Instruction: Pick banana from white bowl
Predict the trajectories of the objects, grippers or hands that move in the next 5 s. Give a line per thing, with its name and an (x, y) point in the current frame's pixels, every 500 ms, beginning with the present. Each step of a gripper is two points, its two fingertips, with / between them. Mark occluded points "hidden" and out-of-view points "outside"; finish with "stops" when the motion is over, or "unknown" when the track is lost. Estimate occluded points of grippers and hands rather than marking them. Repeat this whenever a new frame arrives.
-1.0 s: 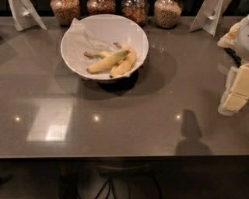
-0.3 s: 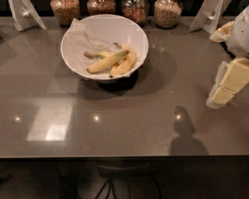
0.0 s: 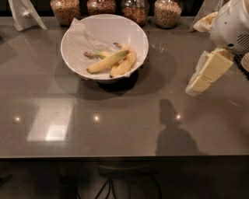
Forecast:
robot gripper: (191, 92)/(195, 27) (163, 77)/(169, 15) (136, 62)/(143, 2) (121, 57)/(127, 0) (117, 58)/(120, 0) (111, 60)/(108, 6) (109, 62)/(103, 12) (110, 63)/(106, 20) (111, 62)/(109, 31) (112, 60)/(110, 43) (113, 60)/(111, 48)

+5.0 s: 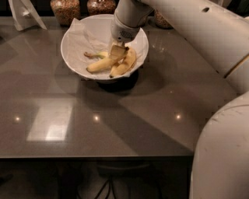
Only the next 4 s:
yellow banana with green tip: (108, 61) (108, 60) (109, 62) (110, 62) (110, 61) (110, 61) (110, 58) (110, 53) (110, 47)
robot gripper: (113, 60)/(111, 48) (112, 66)/(111, 53) (113, 68)/(111, 55) (113, 67)/(111, 55) (114, 66)/(112, 54) (114, 66)/(112, 54) (115, 63)/(113, 51) (115, 58)/(114, 46) (116, 53)/(115, 40)

